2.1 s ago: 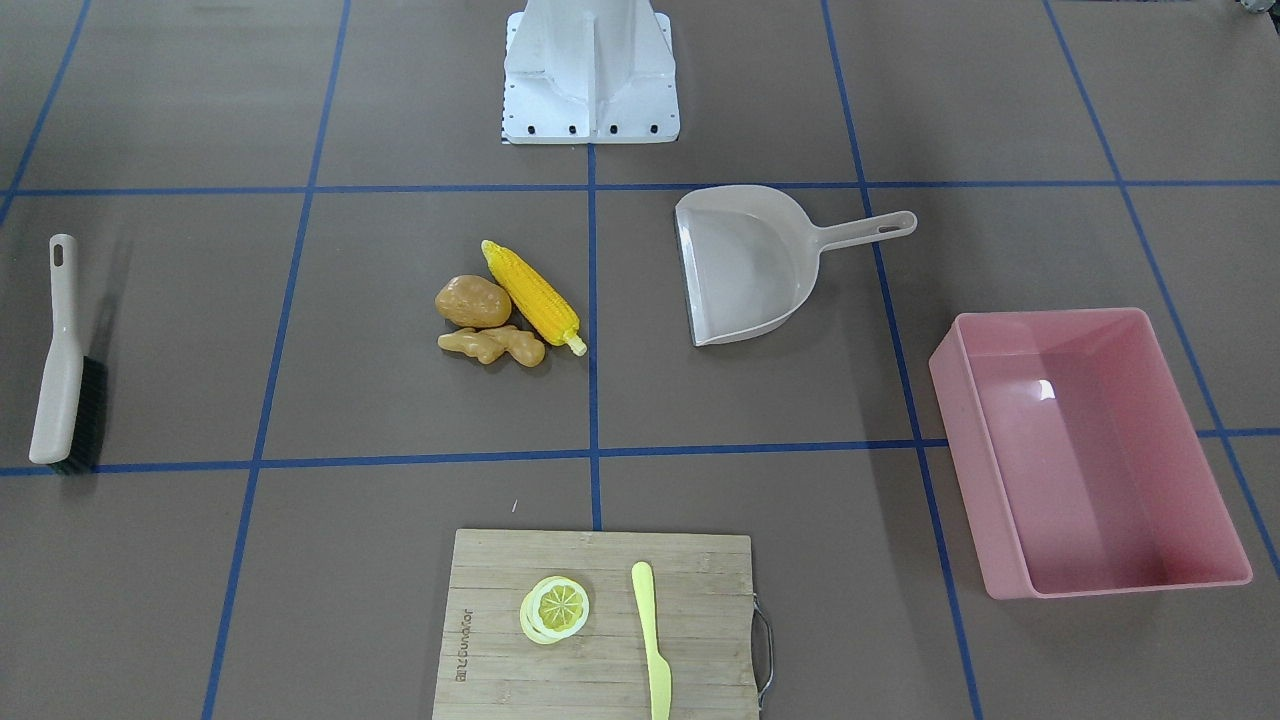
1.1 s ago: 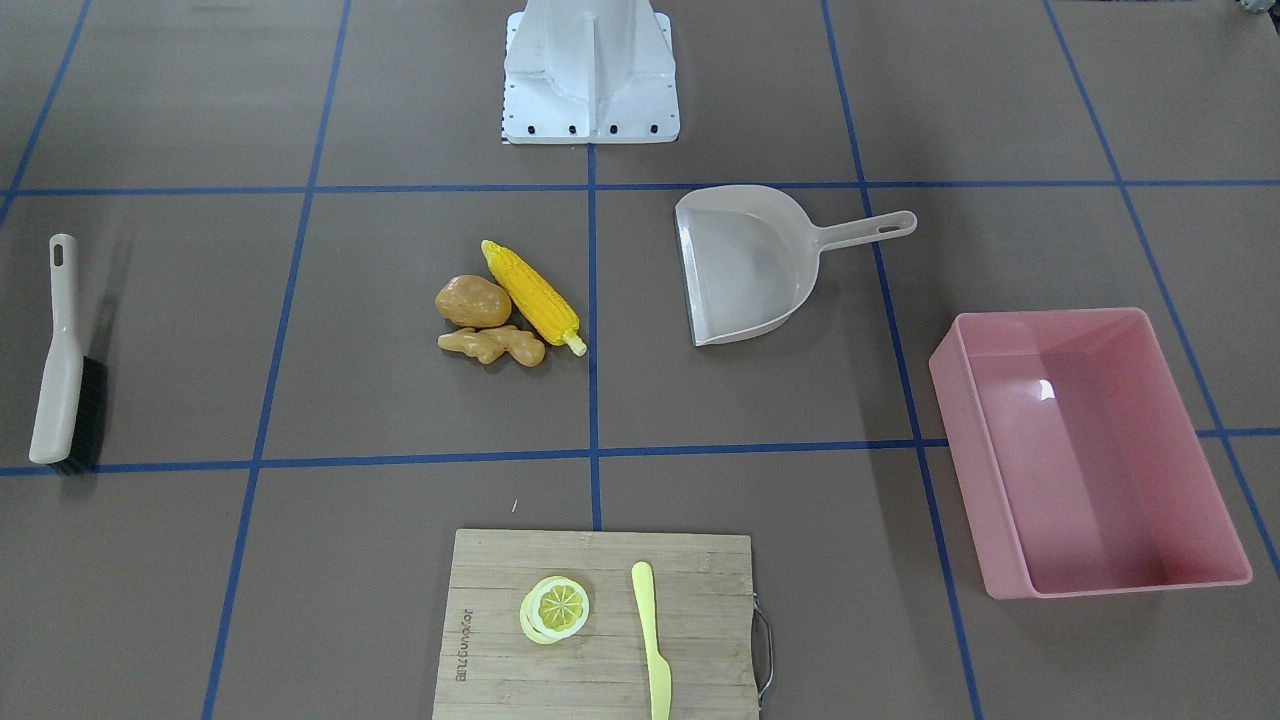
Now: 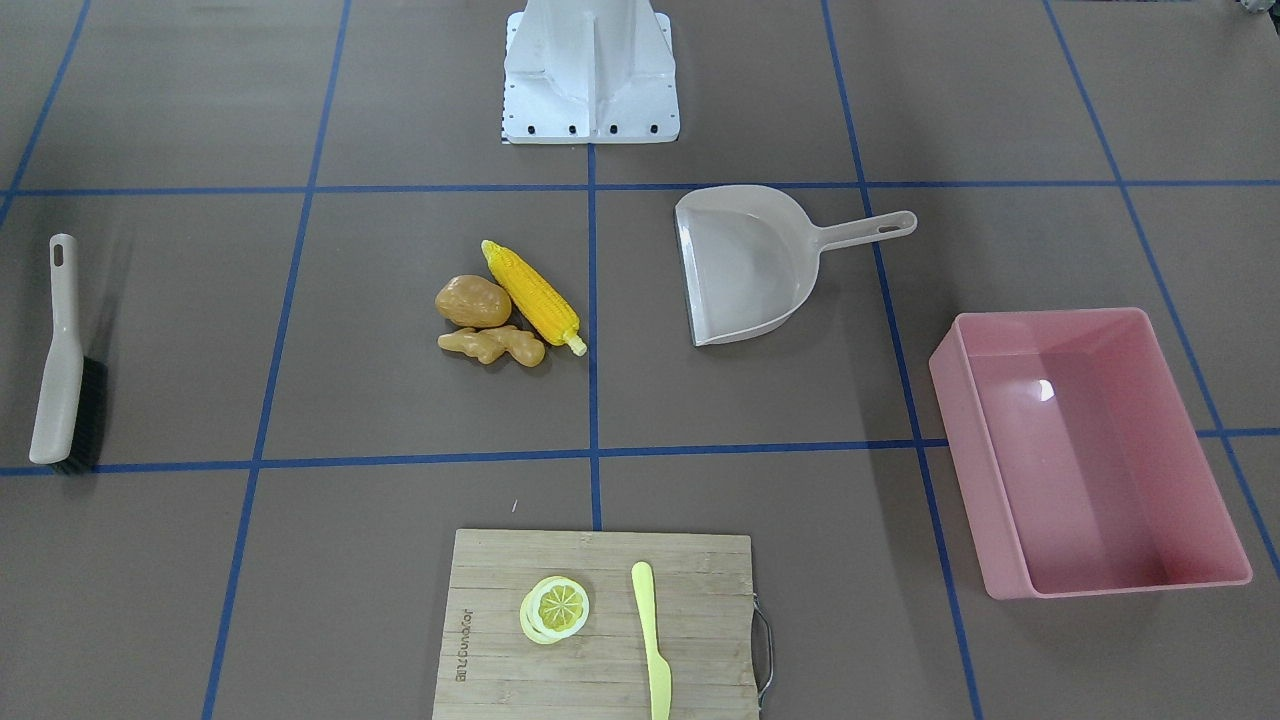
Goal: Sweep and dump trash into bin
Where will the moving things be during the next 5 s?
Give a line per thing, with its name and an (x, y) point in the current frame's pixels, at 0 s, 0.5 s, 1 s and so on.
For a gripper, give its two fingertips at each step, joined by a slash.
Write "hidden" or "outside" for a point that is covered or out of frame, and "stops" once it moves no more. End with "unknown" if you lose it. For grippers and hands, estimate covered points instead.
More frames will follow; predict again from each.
white brush with black bristles: (66, 372) (66, 372) (66, 372) (66, 372) (66, 372) (66, 373) (72, 385) (78, 389) (94, 382) (119, 368) (154, 350)
robot's left gripper: outside outside outside outside outside (1178, 315)/(1081, 277) (999, 290)/(925, 238) (896, 250)/(840, 192) (897, 234)/(856, 173) (888, 224)/(860, 166) (879, 271)/(858, 216)
robot's right gripper: outside (17, 311)/outside (66, 291)/outside (98, 284)/(21, 291) (111, 277)/(36, 283) (107, 283)/(76, 284) (115, 291)/(93, 293) (107, 301)/(83, 304) (118, 277)/(95, 281) (141, 262)/(119, 268) (207, 231)/(187, 237)

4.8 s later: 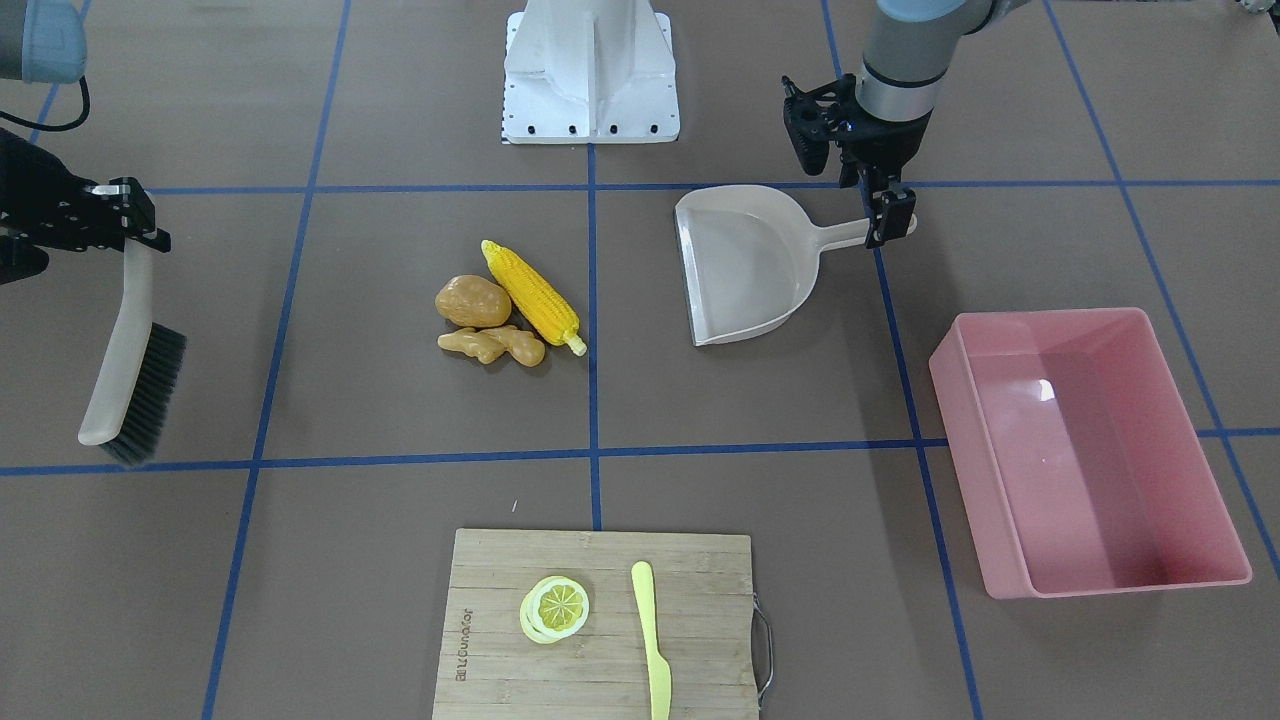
white brush with black bristles: (134, 360) (187, 333) (256, 323) (327, 316) (377, 306) (399, 291) (421, 277) (425, 274) (427, 272) (447, 271) (472, 270)
yellow corn cob: (534, 296) (534, 296) (534, 296) (534, 296) (534, 296) (535, 295) (536, 294) (540, 292) (543, 290) (555, 282) (568, 273)
brown potato: (474, 302) (474, 302) (474, 302) (474, 302) (475, 302) (476, 301) (478, 300) (482, 300) (487, 300) (505, 300) (529, 299)
ginger root: (492, 346) (492, 346) (492, 346) (492, 346) (493, 346) (497, 346) (500, 346) (502, 348) (504, 350) (507, 356) (512, 363)
robot's left gripper: (882, 248)/(858, 192) (889, 290)/(870, 237) (879, 276)/(863, 220) (874, 266)/(859, 208) (870, 253)/(855, 195) (900, 255)/(883, 198) (898, 260)/(880, 203) (887, 252)/(868, 195) (884, 248)/(862, 190) (878, 268)/(856, 211) (870, 258)/(859, 230)
robot's right gripper: (173, 250)/(153, 256) (255, 200)/(237, 206) (362, 194)/(345, 201) (387, 212)/(371, 218) (392, 209)/(377, 215) (407, 190)/(392, 197) (426, 179)/(411, 186) (432, 177)/(417, 184) (433, 175)/(419, 182) (435, 173)/(420, 180) (458, 169)/(443, 176)

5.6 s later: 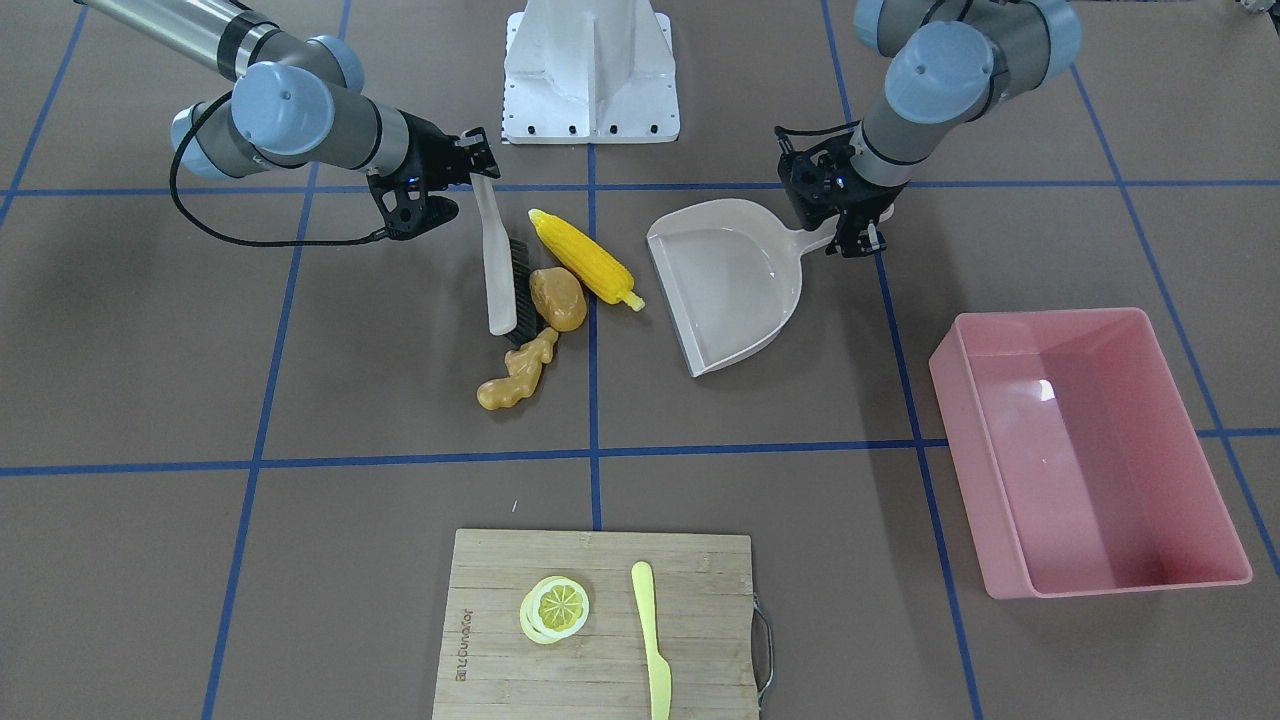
white brush with black bristles: (504, 268) (535, 273) (566, 278) (599, 276) (606, 274) (555, 285) (502, 301) (439, 330) (463, 331) (502, 327) (539, 323)
white dustpan: (736, 276) (718, 291) (701, 304) (690, 306) stops
brown potato: (558, 298) (584, 306) (611, 315) (651, 326) (662, 330) stops
ginger root: (518, 372) (523, 375) (528, 378) (528, 378) (528, 378) (528, 378) (528, 378) (528, 378) (545, 373) (566, 367) (586, 362)
robot's left gripper: (841, 255)/(832, 234) (810, 275)/(800, 254) (799, 283)/(789, 261) (788, 288)/(778, 266) stops
robot's right gripper: (502, 172)/(487, 179) (533, 178)/(519, 185) (569, 180)/(554, 186) (605, 178)/(589, 184) (621, 171)/(604, 177) (592, 165)/(574, 170) (506, 202)/(489, 207) (429, 233)/(413, 241) (446, 228)/(431, 236) (492, 234)/(477, 242) (529, 229)/(513, 237)

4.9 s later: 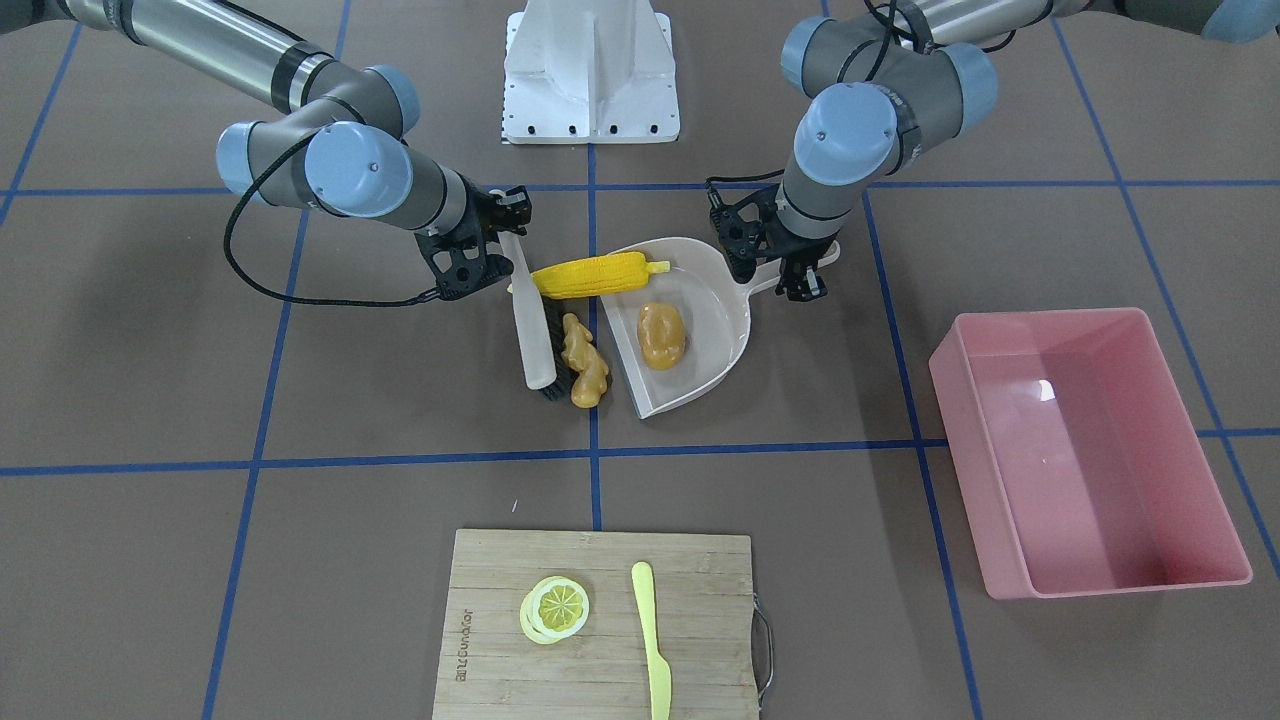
white brush with black bristles: (536, 324) (564, 318) (594, 311) (616, 305) (610, 302) (589, 298) (537, 292) (493, 282) (500, 251) stops
brown potato: (662, 336) (662, 336) (677, 335) (707, 333) stops
ginger root: (584, 362) (599, 362) (616, 363) (632, 364) stops
robot's right gripper: (526, 230)/(510, 238) (555, 221)/(539, 229) (592, 217)/(576, 225) (617, 212)/(600, 219) (624, 205)/(607, 212) (591, 199)/(573, 205) (515, 218)/(497, 223) (497, 177)/(481, 184) (497, 144)/(480, 151) (511, 151)/(494, 157) (507, 155)/(490, 161)

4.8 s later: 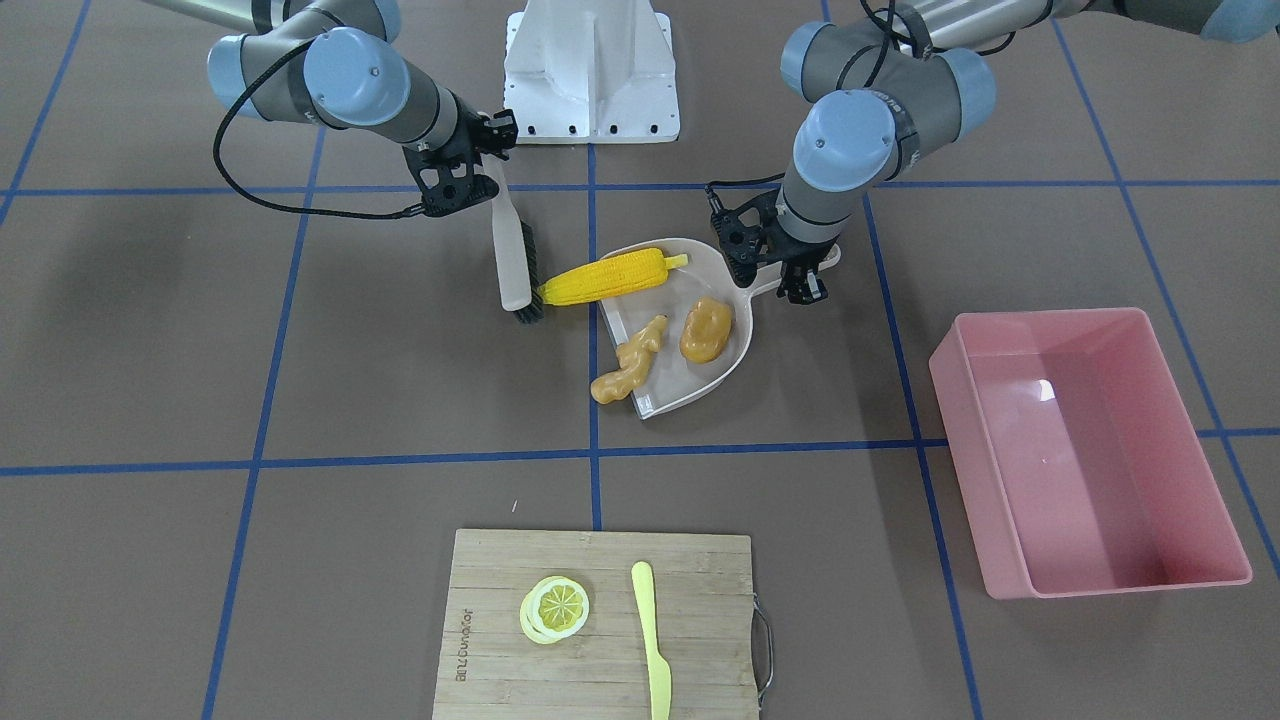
white brush with black bristles: (512, 248) (492, 263) (499, 263) (523, 254) (553, 256) (534, 264) (482, 274) (416, 289) (267, 337) (168, 369) (138, 385)
yellow corn cob: (610, 276) (610, 276) (616, 279) (625, 283) (641, 294) (647, 301) (647, 304) (646, 306) (644, 308) stops
robot's right gripper: (511, 154)/(495, 160) (493, 166)/(476, 171) (490, 168)/(474, 172) (523, 158)/(506, 163) (551, 157)/(533, 161) (574, 160)/(557, 164) (559, 161)/(540, 165) (452, 174)/(431, 177) (282, 220)/(258, 223) (159, 256)/(132, 259) (128, 282)/(101, 285)

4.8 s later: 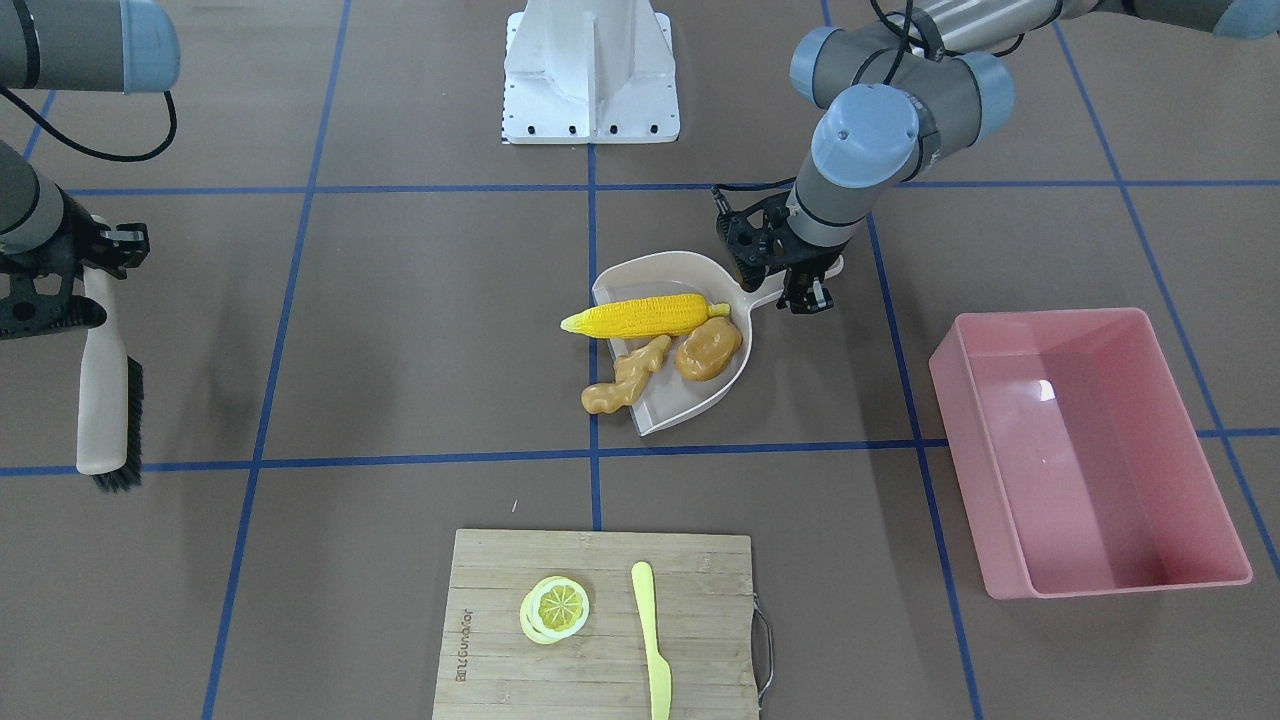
white brush with black bristles: (108, 388) (186, 381) (264, 373) (338, 366) (402, 356) (466, 347) (519, 349) (562, 362) (582, 367) (598, 371) (608, 374)
yellow corn cob: (644, 316) (640, 317) (635, 317) (633, 319) (637, 322) (642, 325) (645, 327) (646, 328) (654, 328) (664, 328) (670, 328)
ginger root: (626, 378) (618, 378) (610, 378) (605, 379) (609, 383) (612, 386) (620, 389) (630, 390) (641, 391) (652, 393) (658, 394)
robot's right gripper: (131, 272)/(104, 276) (133, 290)/(106, 293) (232, 277)/(208, 284) (335, 243)/(315, 252) (389, 247)/(371, 256) (440, 242)/(423, 251) (495, 243)/(478, 251) (535, 254)/(517, 262) (562, 276)/(545, 283) (585, 268)/(568, 275) (593, 261)/(575, 268)

